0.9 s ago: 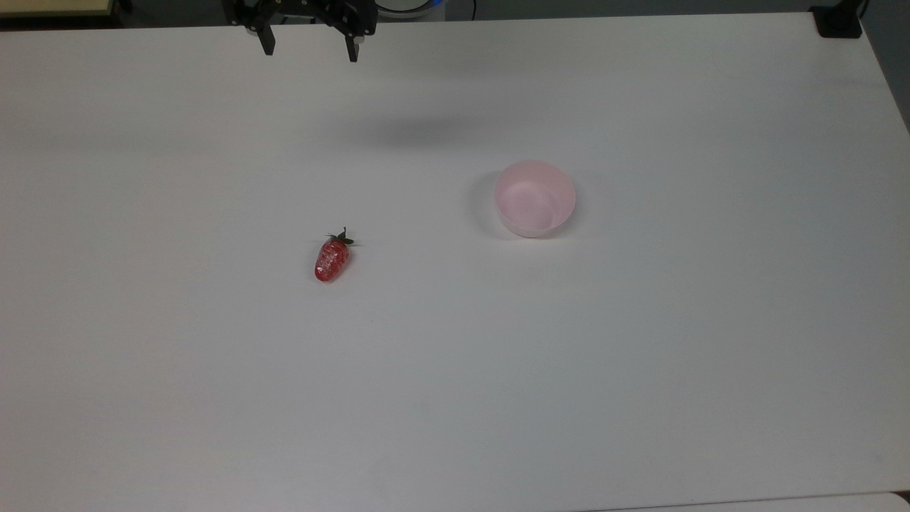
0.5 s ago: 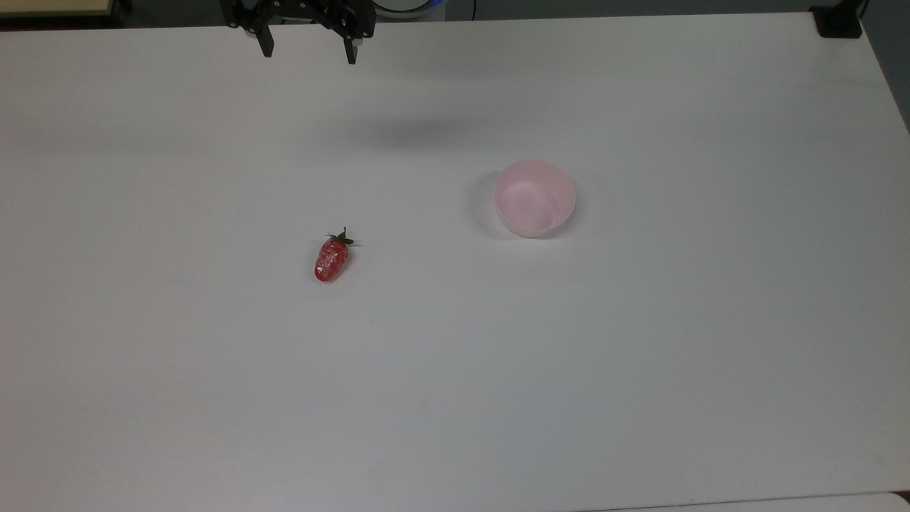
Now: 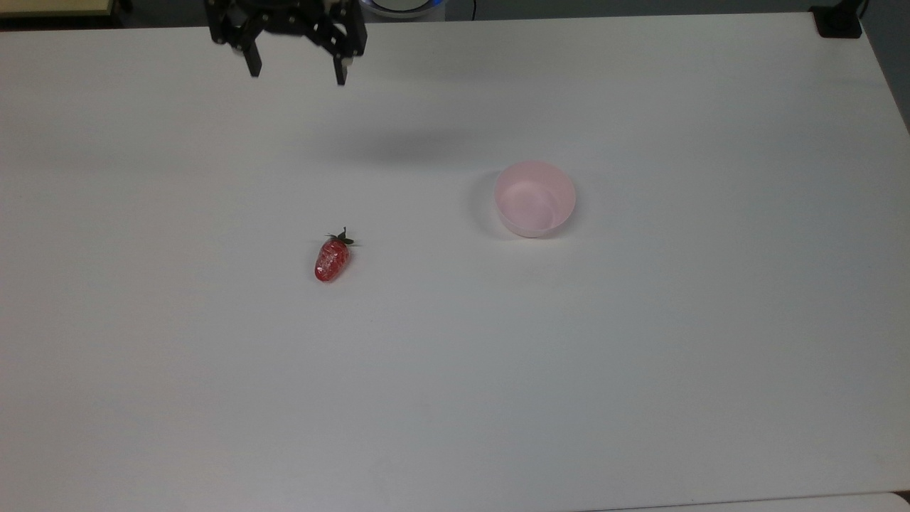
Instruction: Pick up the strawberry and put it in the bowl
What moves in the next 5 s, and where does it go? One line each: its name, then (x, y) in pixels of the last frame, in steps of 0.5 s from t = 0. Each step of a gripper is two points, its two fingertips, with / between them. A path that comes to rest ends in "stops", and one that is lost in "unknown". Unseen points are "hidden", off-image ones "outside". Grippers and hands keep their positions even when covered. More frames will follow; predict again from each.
red strawberry: (333, 256) (333, 256) (329, 258) (325, 272) (322, 277) (319, 277) (303, 262) (245, 183) (402, 174) (505, 171) (535, 188)
gripper: (262, 78)/(337, 84) (251, 192)/(316, 207) (287, 240)/(340, 260) (300, 257)/(348, 276) (311, 273)/(347, 288) (311, 283)/(343, 294) (305, 279)/(331, 287) (229, 185)/(260, 192) (379, 184)/(412, 186) (511, 177)/(540, 175) (531, 206)/(562, 205)

